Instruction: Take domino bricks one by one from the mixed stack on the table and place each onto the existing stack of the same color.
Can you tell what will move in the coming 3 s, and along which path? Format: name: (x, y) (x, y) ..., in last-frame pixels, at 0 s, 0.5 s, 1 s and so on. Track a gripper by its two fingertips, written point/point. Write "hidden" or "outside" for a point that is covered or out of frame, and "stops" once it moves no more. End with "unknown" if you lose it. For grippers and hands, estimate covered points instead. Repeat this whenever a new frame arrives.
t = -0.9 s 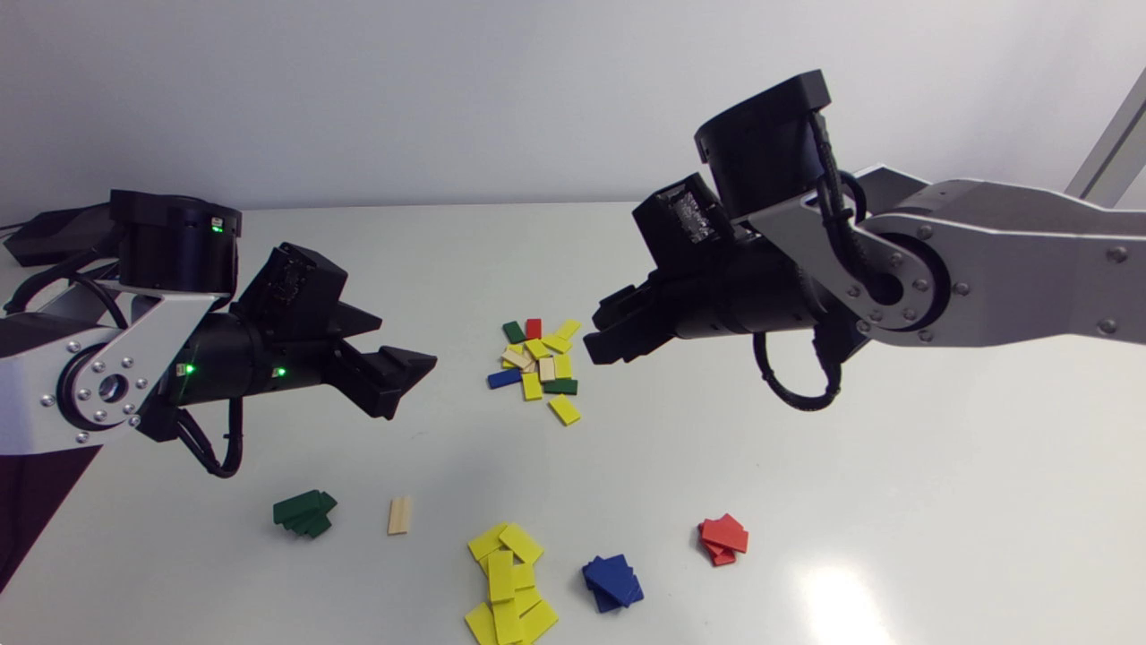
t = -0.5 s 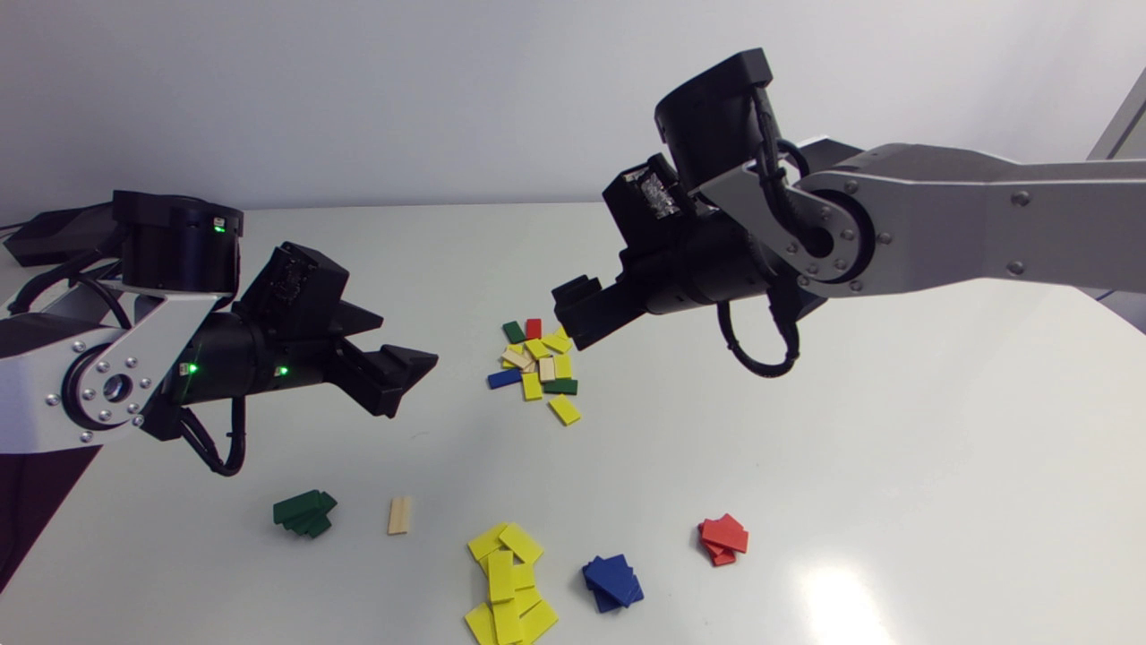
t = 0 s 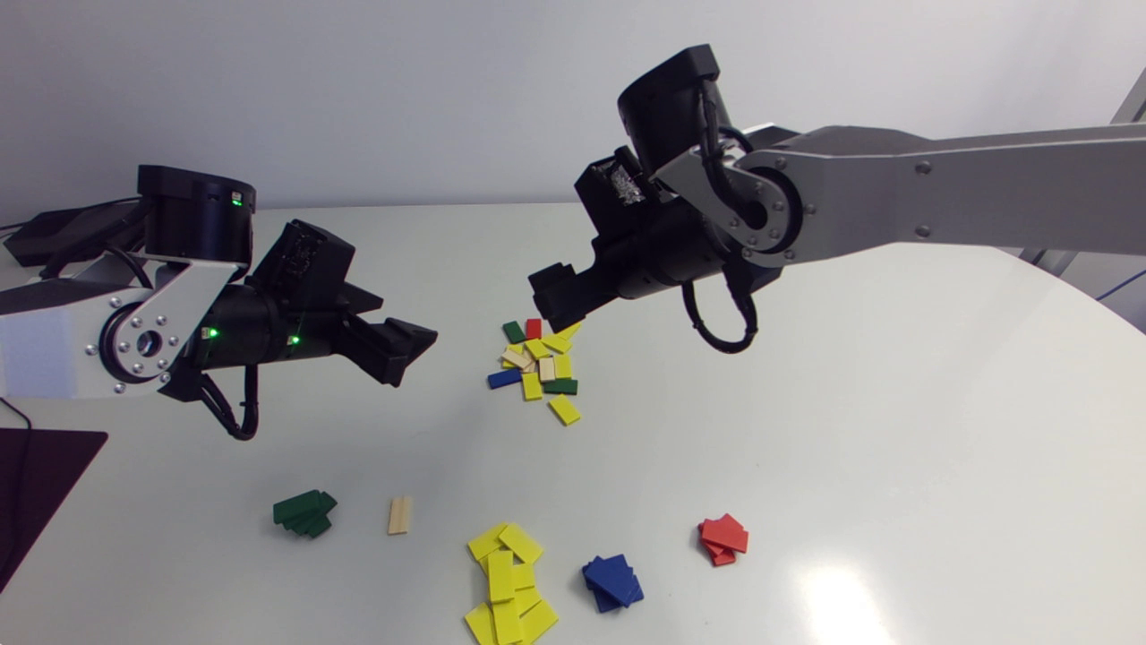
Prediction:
yellow domino brick: (566, 331) (566, 331) (566, 331) (566, 331) (566, 331) (580, 334) (592, 336)
right gripper: (544, 321)/(535, 285) (518, 299)/(518, 269) (509, 303)/(520, 276) (500, 307)/(522, 283) (496, 311)/(533, 291) (505, 335)/(553, 318) (502, 345)/(554, 329)

